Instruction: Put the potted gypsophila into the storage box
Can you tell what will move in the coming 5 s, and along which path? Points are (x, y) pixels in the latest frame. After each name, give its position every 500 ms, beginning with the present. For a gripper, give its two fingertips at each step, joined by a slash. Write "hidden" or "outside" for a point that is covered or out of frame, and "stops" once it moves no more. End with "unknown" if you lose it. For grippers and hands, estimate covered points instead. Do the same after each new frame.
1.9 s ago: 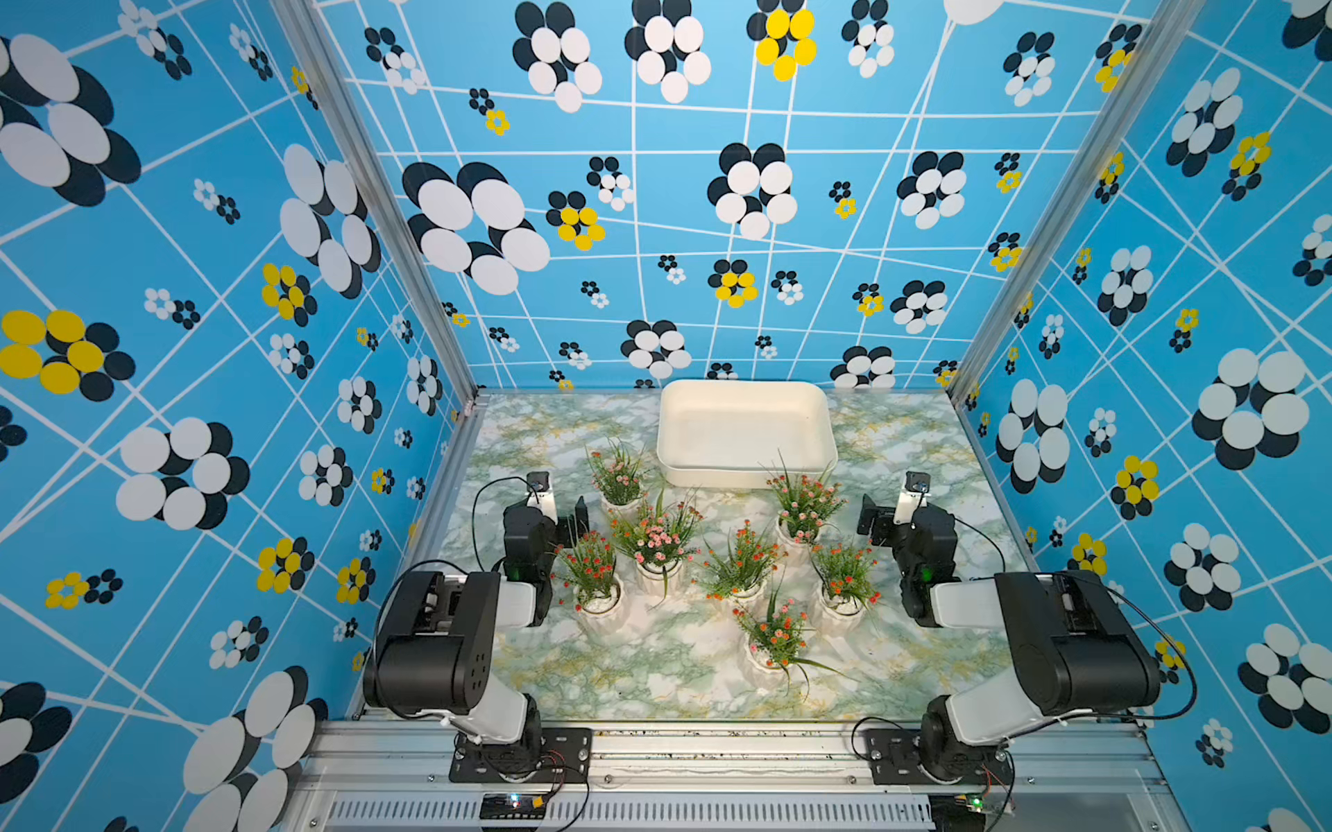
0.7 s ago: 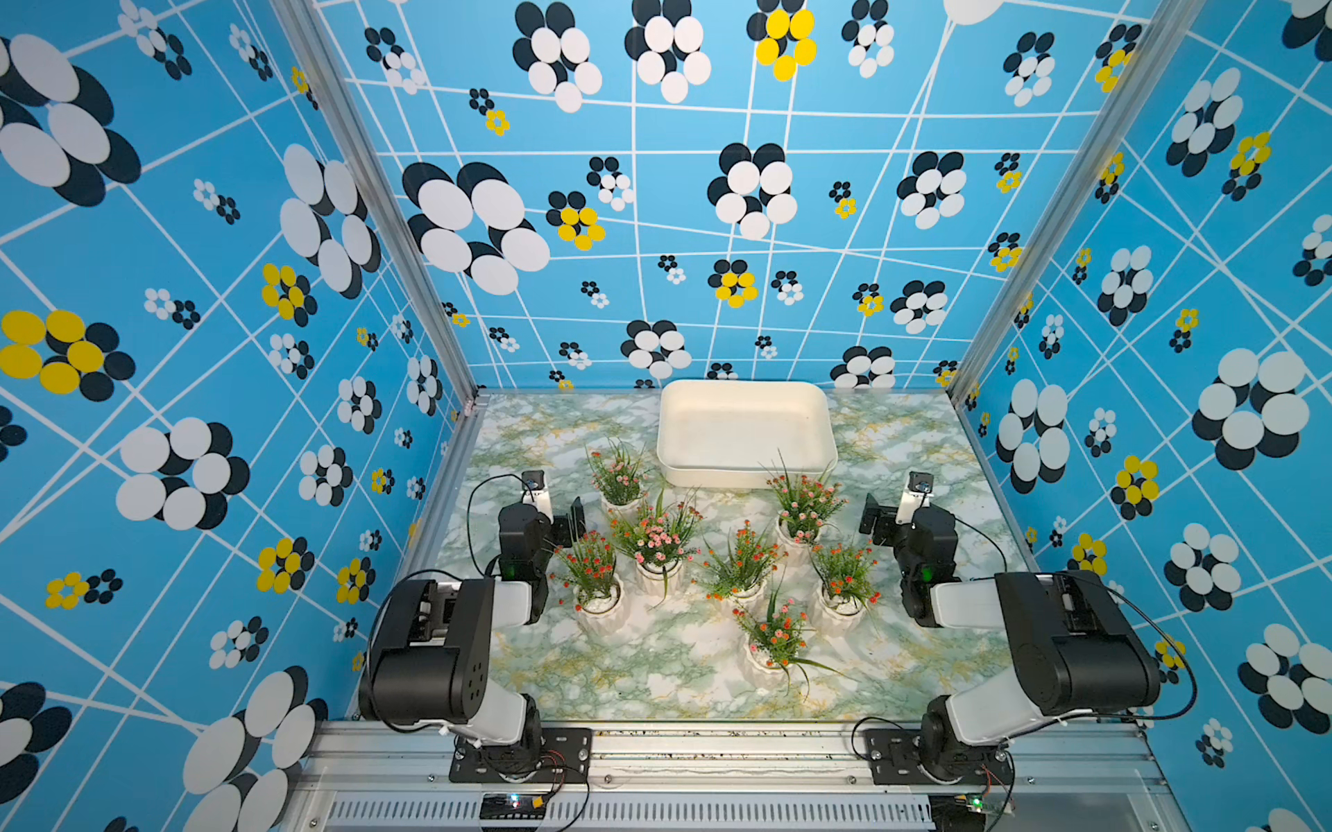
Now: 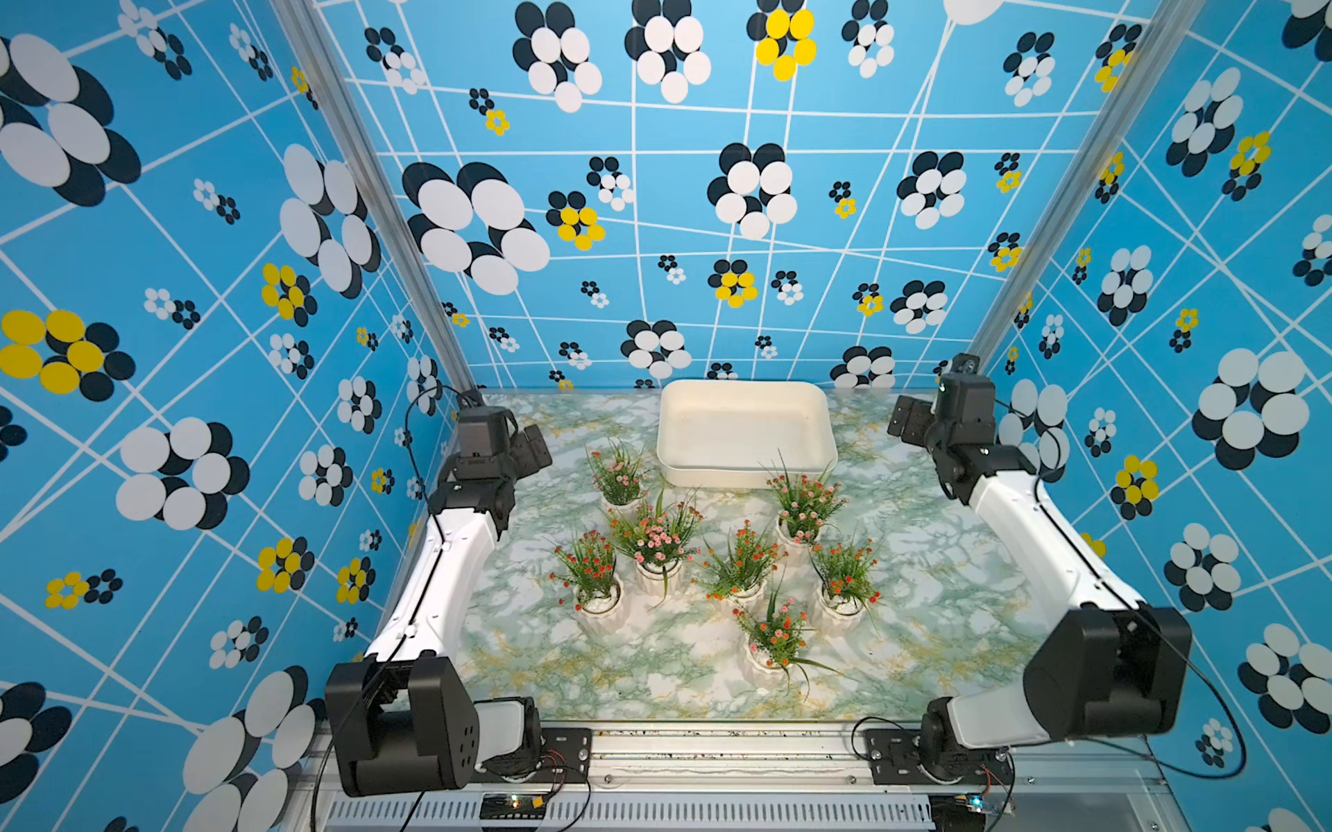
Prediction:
robot's left gripper: (480, 458)/(533, 439) (484, 441)/(536, 419) (490, 451)/(541, 430) (493, 455)/(544, 434) (511, 439)/(564, 425) (609, 395)/(655, 402) (639, 421)/(680, 431) (630, 441)/(672, 454) (623, 467)/(664, 484) (617, 465)/(659, 481) (581, 403)/(631, 400)
robot's right gripper: (903, 407)/(961, 421) (839, 398)/(883, 410) (815, 465)/(849, 469) (822, 485)/(858, 487) (828, 489)/(865, 487) (826, 483)/(863, 481) (820, 484)/(858, 483) (820, 489)/(857, 488) (821, 491)/(858, 490) (820, 492)/(857, 491) (826, 417)/(878, 422)

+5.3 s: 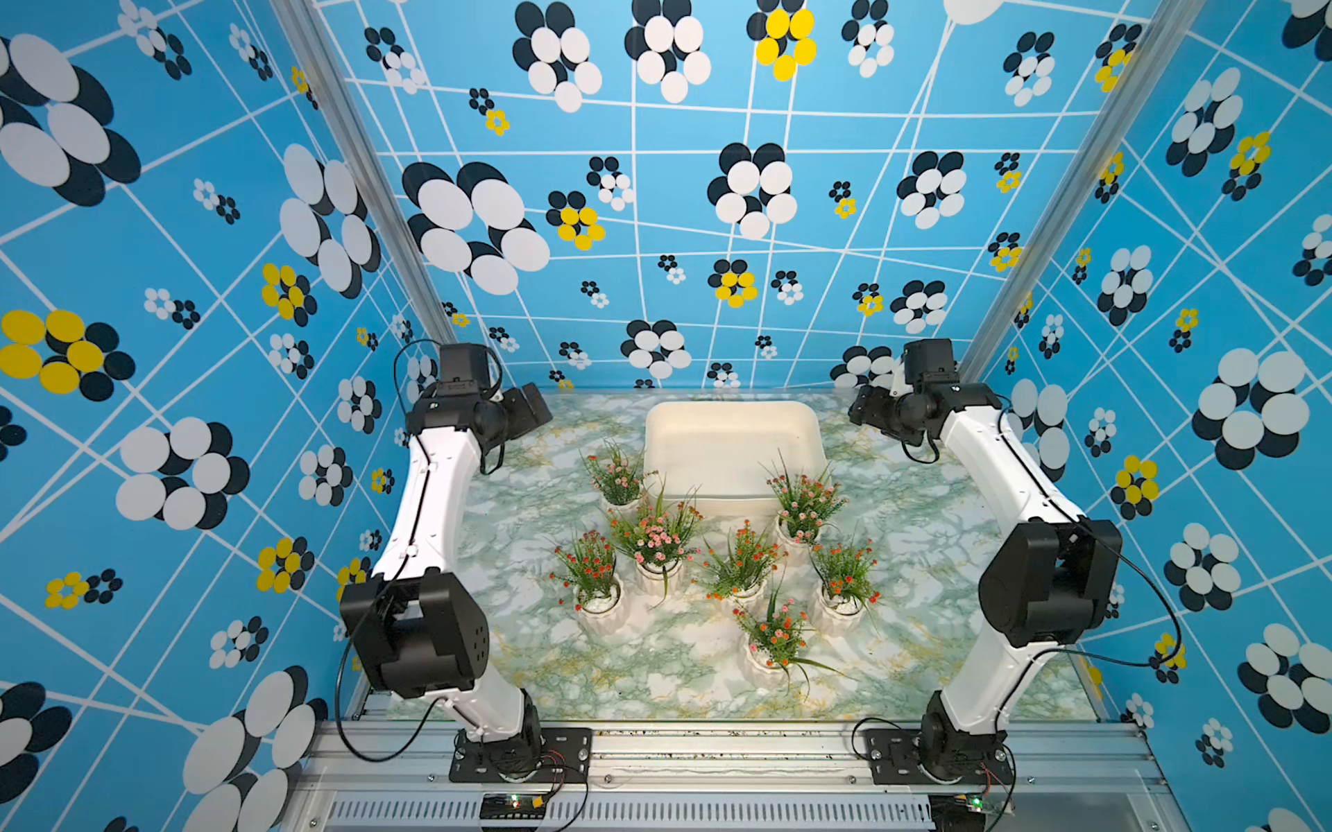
potted gypsophila with small pink flowers: (620, 485) (620, 485) (620, 485) (620, 485) (620, 485) (619, 484) (619, 476) (634, 442) (649, 409) (663, 400) (669, 412)
robot's left gripper: (500, 434)/(547, 408) (527, 524)/(571, 502) (559, 514)/(600, 496) (570, 513)/(607, 497) (586, 507)/(606, 499) (588, 501)/(600, 497) (590, 500)/(595, 498) (572, 484)/(577, 482) (606, 390)/(611, 389) (649, 407)/(654, 406) (652, 414)/(656, 414)
robot's right gripper: (849, 411)/(888, 426) (831, 434)/(860, 449) (832, 439)/(859, 453) (832, 441)/(859, 454) (832, 443)/(858, 457) (832, 446)/(858, 459) (832, 447)/(858, 460) (832, 449)/(859, 462) (832, 434)/(858, 447) (830, 437)/(856, 449) (829, 450)/(855, 463)

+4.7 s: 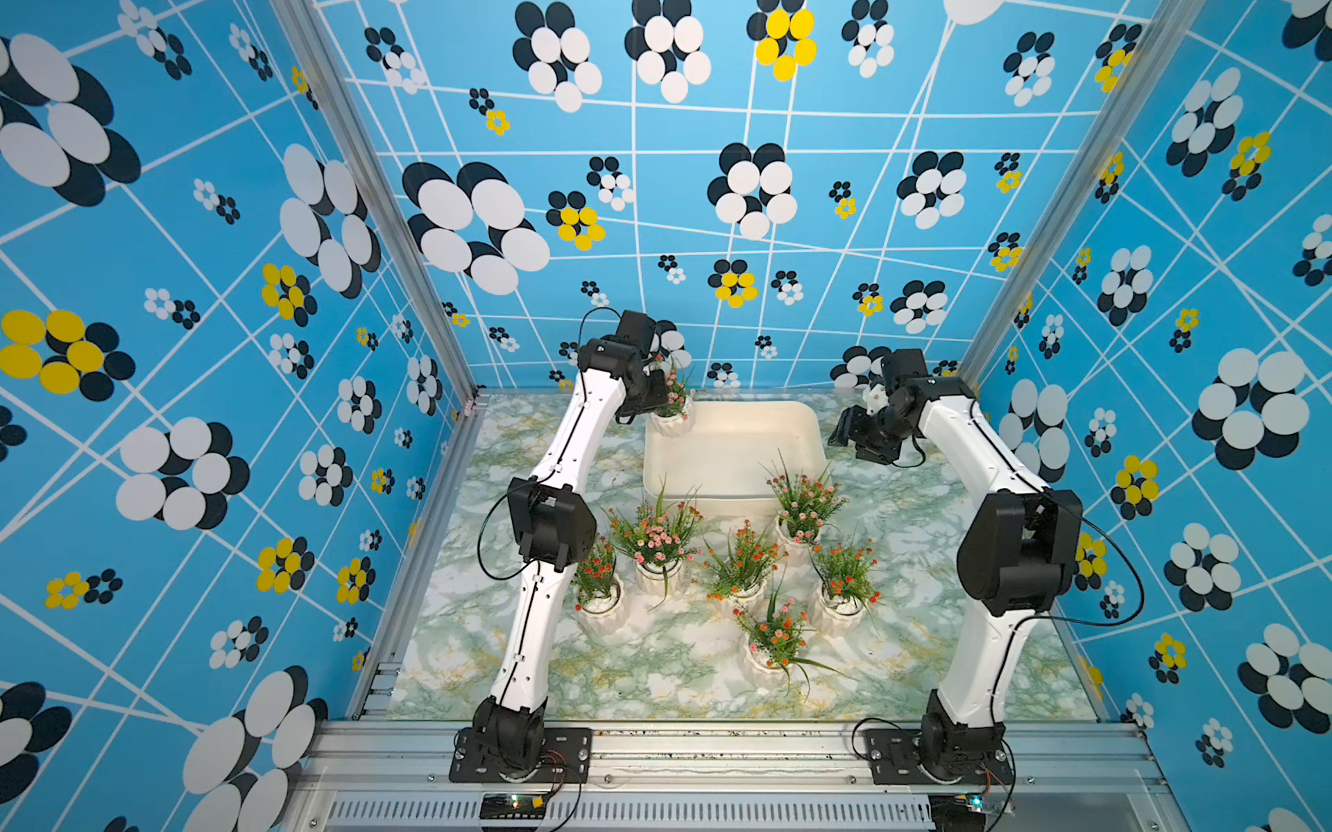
potted gypsophila with orange flowers: (843, 580) (843, 580) (843, 580) (843, 580) (843, 580) (843, 580) (843, 580) (842, 580) (841, 565) (842, 539) (836, 507)
robot's left gripper: (650, 405)/(655, 404) (652, 417)/(657, 416) (651, 418)/(655, 418) (650, 422)/(655, 421) (650, 417)/(660, 416) (632, 381)/(653, 377) (606, 431)/(646, 422) (595, 457)/(635, 446) (598, 464)/(637, 453) (600, 460)/(638, 448) (588, 464)/(626, 450)
robot's right gripper: (830, 442)/(856, 455) (830, 452)/(855, 465) (829, 455)/(855, 468) (829, 457)/(855, 470) (836, 461)/(863, 474) (899, 516)/(933, 534) (875, 590)/(914, 608) (854, 603)/(883, 617) (864, 602)/(870, 605) (868, 583)/(871, 584) (870, 515)/(874, 515)

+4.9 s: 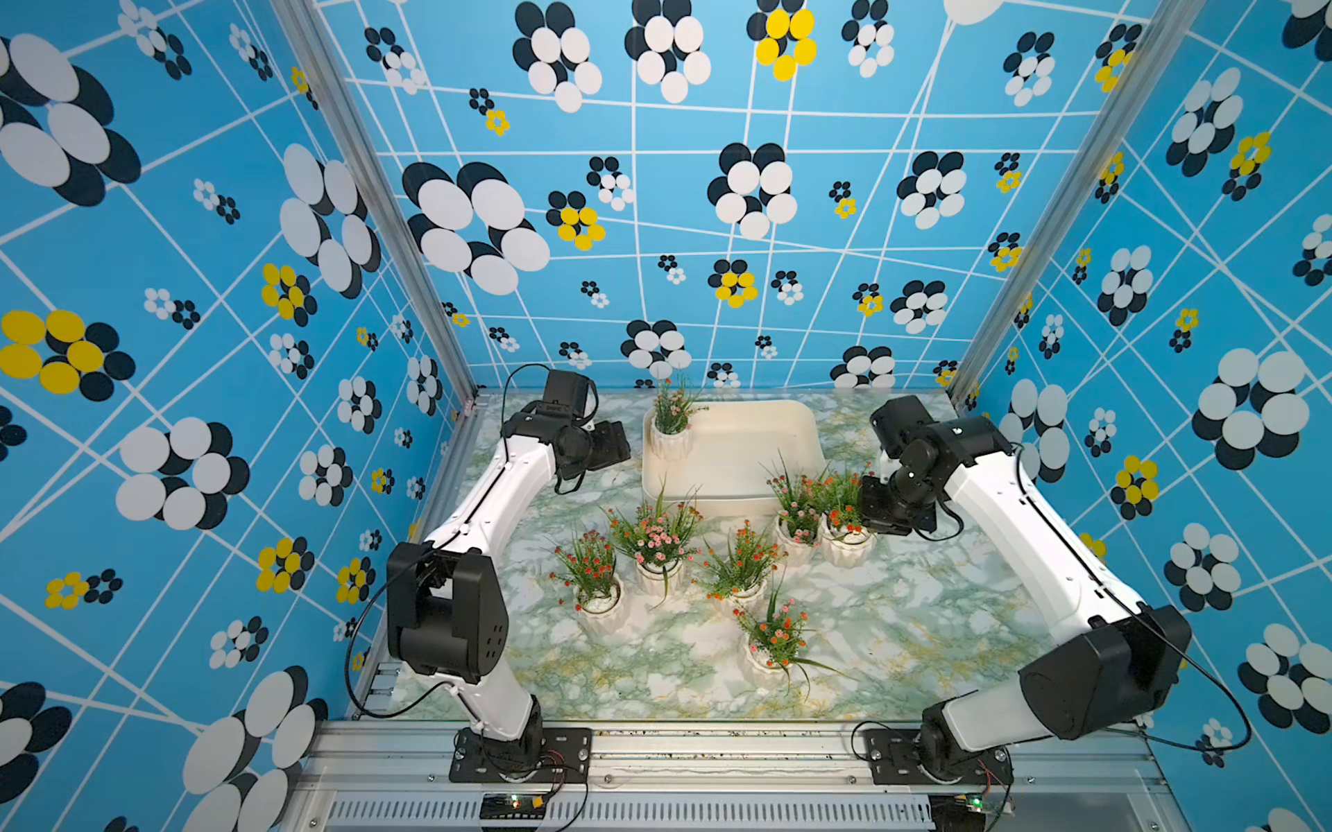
potted gypsophila with orange flowers: (843, 518) (807, 464) (763, 421) (699, 425) (678, 440) (662, 452) stops
robot's left gripper: (591, 462)/(629, 448) (579, 463)/(616, 448) (565, 473)/(603, 456) (557, 482)/(595, 465) (551, 484)/(588, 466) (552, 492)/(589, 474) (553, 496)/(590, 477) (555, 496)/(592, 478) (556, 497)/(593, 479) (556, 494)/(592, 475) (480, 546)/(526, 506)
robot's right gripper: (870, 528)/(874, 529) (846, 423)/(849, 424) (785, 430)/(788, 431) (715, 440)/(718, 441) (696, 464)/(699, 465) (678, 469)/(681, 471) (677, 470)/(679, 472) (676, 473)/(679, 474) (667, 465)/(677, 470) (675, 440)/(721, 455) (804, 414)/(858, 429)

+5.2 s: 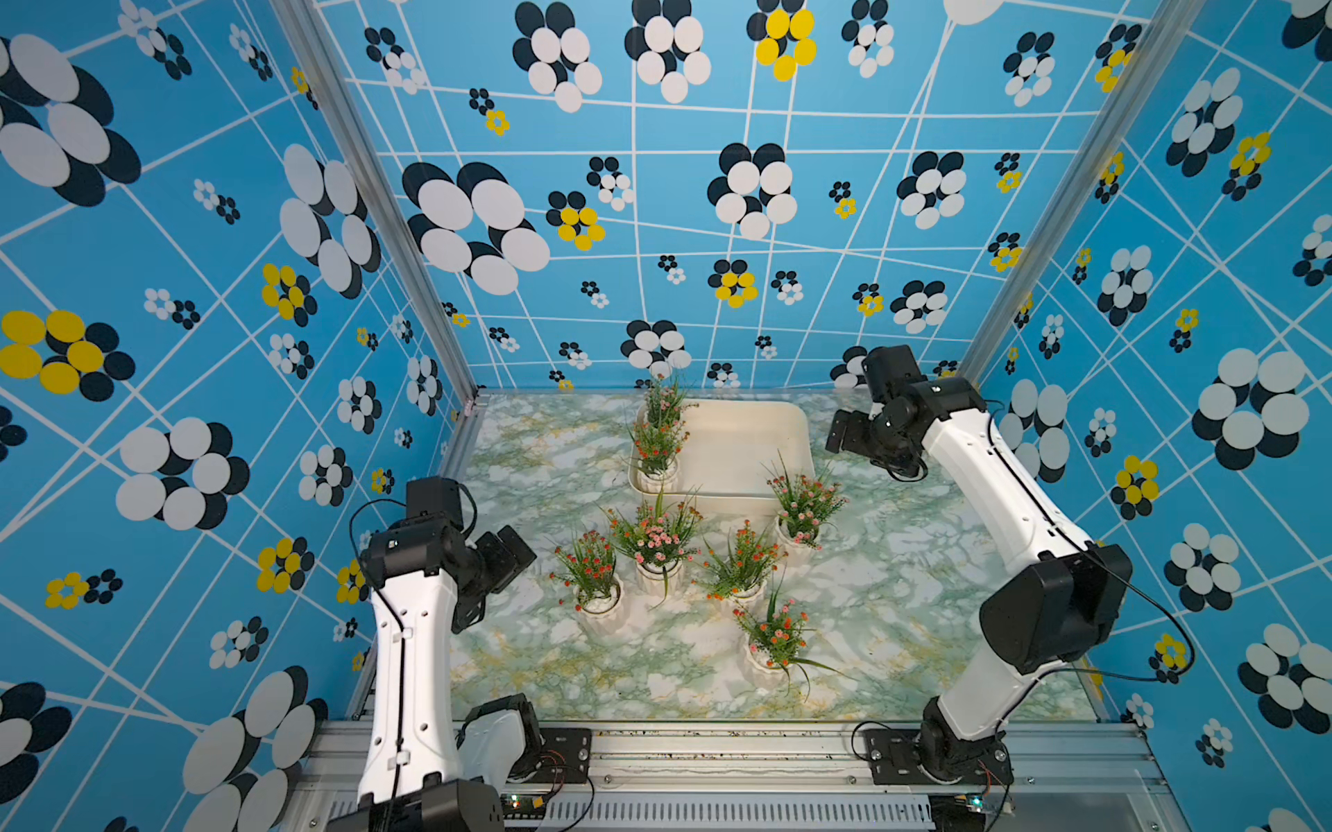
potted gypsophila with orange flowers: (593, 574) (593, 574) (593, 574) (594, 574) (594, 573) (589, 571) (584, 551) (582, 507) (597, 452) (675, 383) (714, 406)
robot's left gripper: (481, 607)/(529, 560) (517, 658)/(566, 613) (542, 635)/(587, 597) (556, 625)/(585, 603) (569, 614)/(583, 603) (573, 605)/(577, 602) (565, 594)/(570, 591) (559, 551)/(563, 548) (575, 480)/(580, 477) (653, 403)/(657, 402) (694, 426)/(698, 425)
robot's right gripper: (832, 446)/(885, 463) (834, 477)/(883, 497) (836, 488)/(883, 510) stops

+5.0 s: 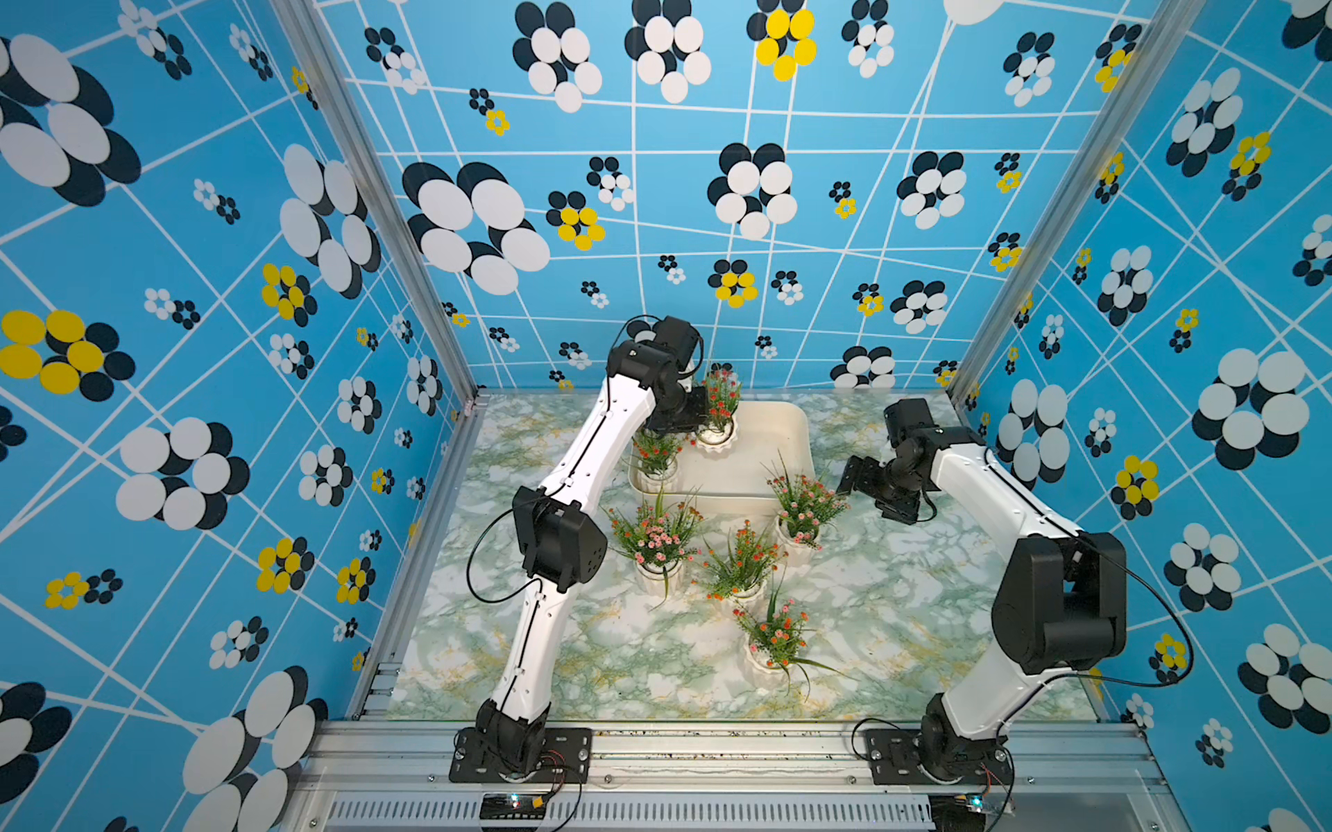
potted gypsophila with orange flowers: (716, 408) (711, 440) (710, 452) stops
robot's left gripper: (694, 427)/(698, 427) (690, 456)/(694, 456) (688, 471)/(692, 471) (687, 473)/(692, 473) (686, 475)/(690, 475) (683, 476)/(691, 475) (679, 466)/(692, 465) (669, 440)/(690, 437) (605, 430)/(658, 421) (564, 466)/(614, 444) (562, 473)/(606, 444)
robot's right gripper: (838, 492)/(882, 513) (838, 499)/(881, 520) (837, 502)/(880, 524) (836, 504)/(880, 526) (836, 504)/(879, 526) (835, 510)/(879, 531) (835, 511)/(878, 532) (839, 516)/(884, 536) (859, 538)/(907, 558) (835, 558)/(876, 584) (820, 530)/(853, 554)

